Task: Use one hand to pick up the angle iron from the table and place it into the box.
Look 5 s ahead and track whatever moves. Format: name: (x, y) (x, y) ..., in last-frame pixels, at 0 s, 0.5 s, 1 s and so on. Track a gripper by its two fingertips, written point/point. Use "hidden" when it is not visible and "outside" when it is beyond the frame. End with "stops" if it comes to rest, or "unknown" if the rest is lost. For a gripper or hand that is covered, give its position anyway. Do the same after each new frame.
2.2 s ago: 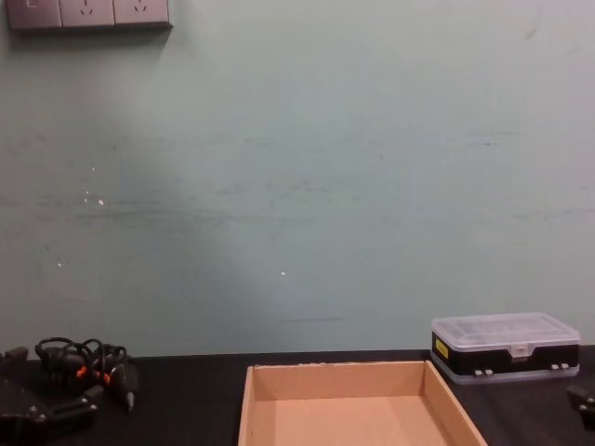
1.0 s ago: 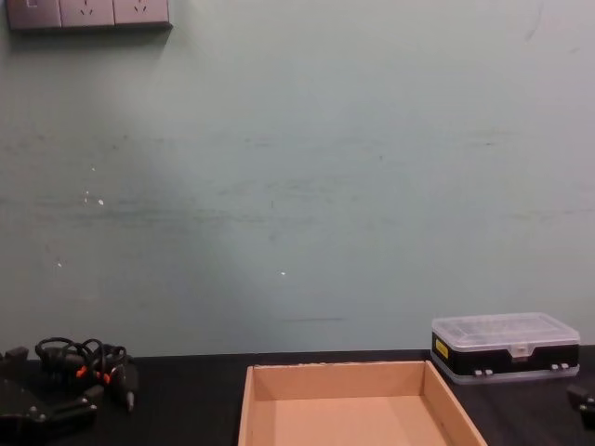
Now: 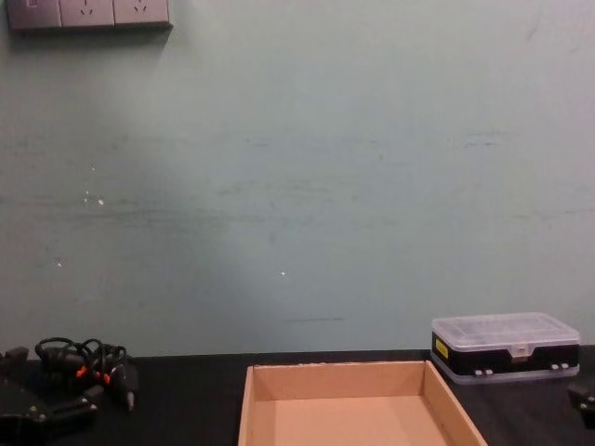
robot's right gripper: (576, 396)/outside (585, 377)/outside (590, 377)/outside (552, 443)/outside outside outside outside outside outside outside outside

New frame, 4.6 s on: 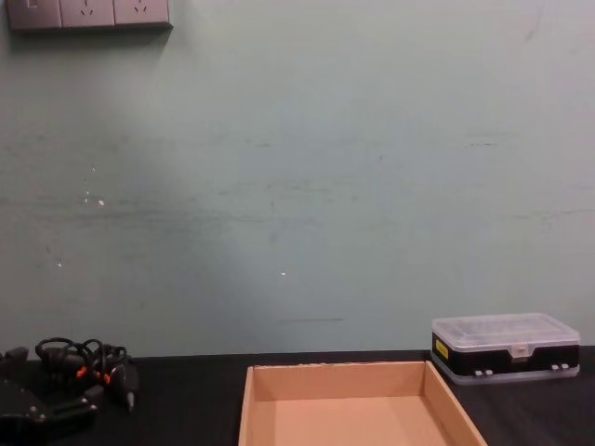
silver angle iron: hidden (491, 405) (464, 365) (428, 363) (417, 396) (418, 424) (420, 435) (429, 438) stops
robot's right gripper: outside outside (486, 326)/(492, 322) (433, 333)/(440, 329) (423, 382)/(429, 377) (426, 402)/(432, 398) (420, 408)/(428, 401) (413, 388)/(446, 364) (427, 367)/(483, 324) (482, 344)/(525, 288) (536, 398)/(550, 317)

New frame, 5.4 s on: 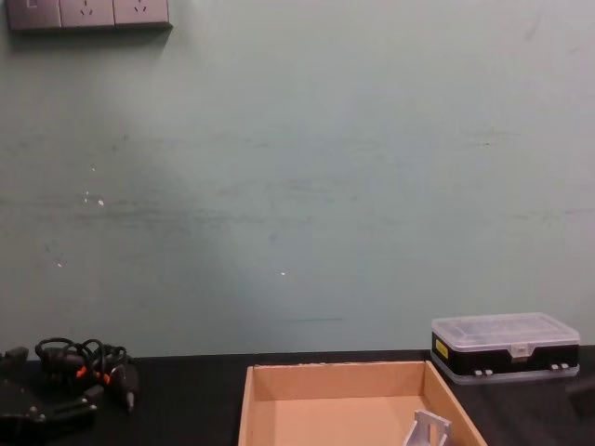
robot's right gripper: outside/(578, 405) outside outside outside outside outside outside outside outside (455, 417)/(474, 390) (407, 346)/(431, 329)

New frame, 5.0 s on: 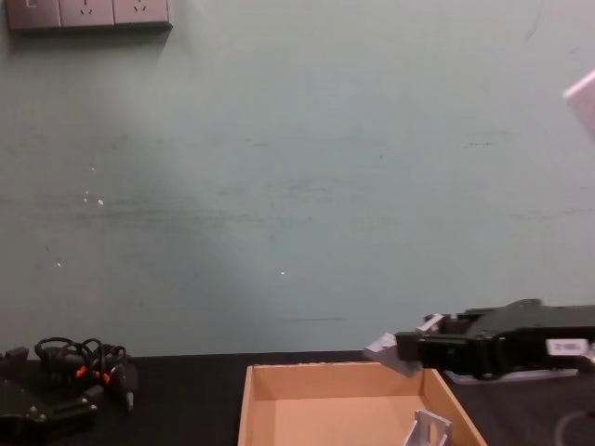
silver angle iron: (405, 346) (368, 379) (331, 413) hidden hidden (346, 444) stops
robot's right gripper: (407, 346)/(431, 329) (347, 367)/(373, 350) (324, 413)/(350, 394) (323, 439)/(349, 418) (318, 444)/(357, 414) (321, 416)/(378, 377) (366, 383)/(421, 346) (421, 387)/(470, 342) outside/(463, 416) outside outside

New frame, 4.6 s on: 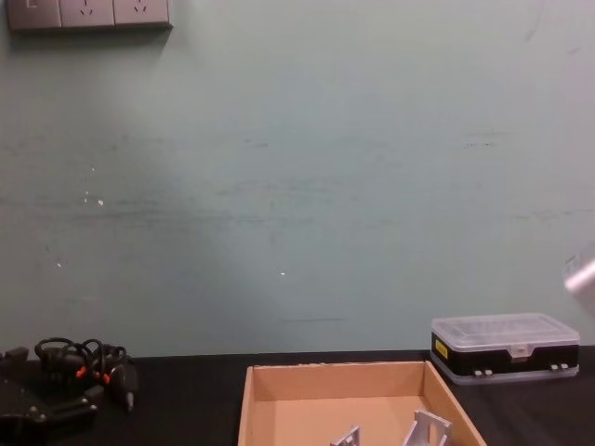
silver angle iron: hidden hidden hidden hidden hidden hidden hidden hidden (398, 351) (391, 337) (380, 360)
robot's right gripper: outside outside outside outside outside outside outside outside/(382, 424) (400, 352)/(431, 334) (374, 343)/(406, 328) (368, 370)/(398, 353)

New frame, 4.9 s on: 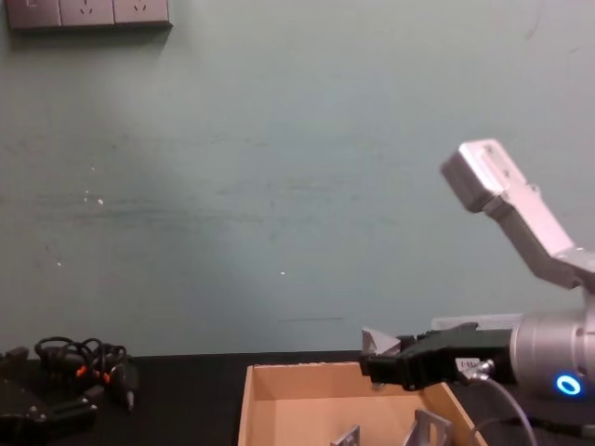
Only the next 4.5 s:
silver angle iron: (380, 357) (378, 375) (376, 393) (374, 412) stops
robot's right gripper: (366, 365)/(397, 349) (371, 384)/(400, 366) (358, 396)/(387, 378) (348, 410)/(384, 386) (341, 393)/(395, 358) (361, 357)/(417, 320) (434, 331)/(494, 291) (488, 343)/(551, 298) (501, 352)/(566, 309) (500, 353)/(563, 309)

